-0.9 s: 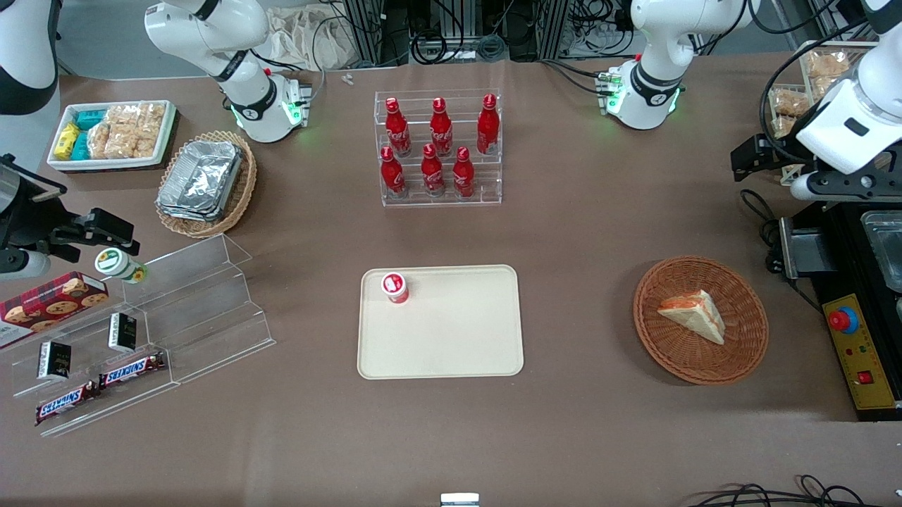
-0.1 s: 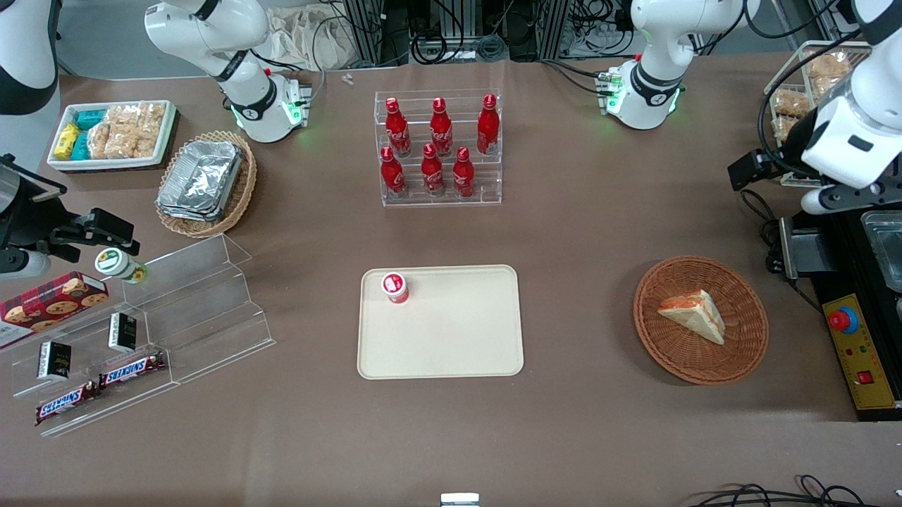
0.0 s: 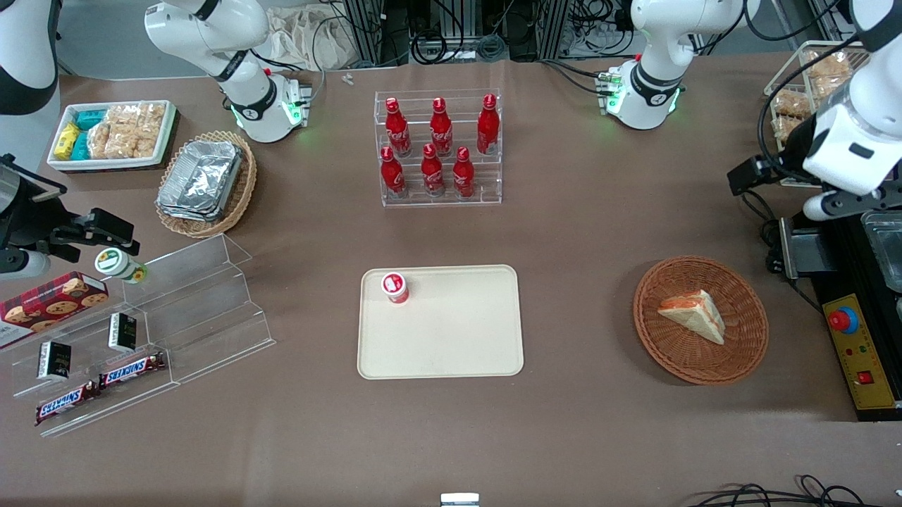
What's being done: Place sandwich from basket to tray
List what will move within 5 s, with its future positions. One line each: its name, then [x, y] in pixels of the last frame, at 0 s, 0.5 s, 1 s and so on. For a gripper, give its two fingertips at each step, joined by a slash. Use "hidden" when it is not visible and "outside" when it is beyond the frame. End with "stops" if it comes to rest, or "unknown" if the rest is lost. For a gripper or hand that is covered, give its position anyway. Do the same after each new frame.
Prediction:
triangular sandwich: [695, 314] [695, 314] [695, 314] [695, 314] [702, 307] [706, 284] [578, 266] [514, 296] [505, 307] [500, 313] [500, 313]
gripper: [734, 195]/[789, 182] [720, 272]/[752, 237] [713, 316]/[731, 280] [694, 320]/[710, 287] [694, 321]/[701, 305] [706, 278]/[713, 272] [575, 252]/[585, 250] [513, 279]/[522, 280] [495, 296]/[503, 297] [488, 303]/[515, 305] [492, 300]/[534, 299]

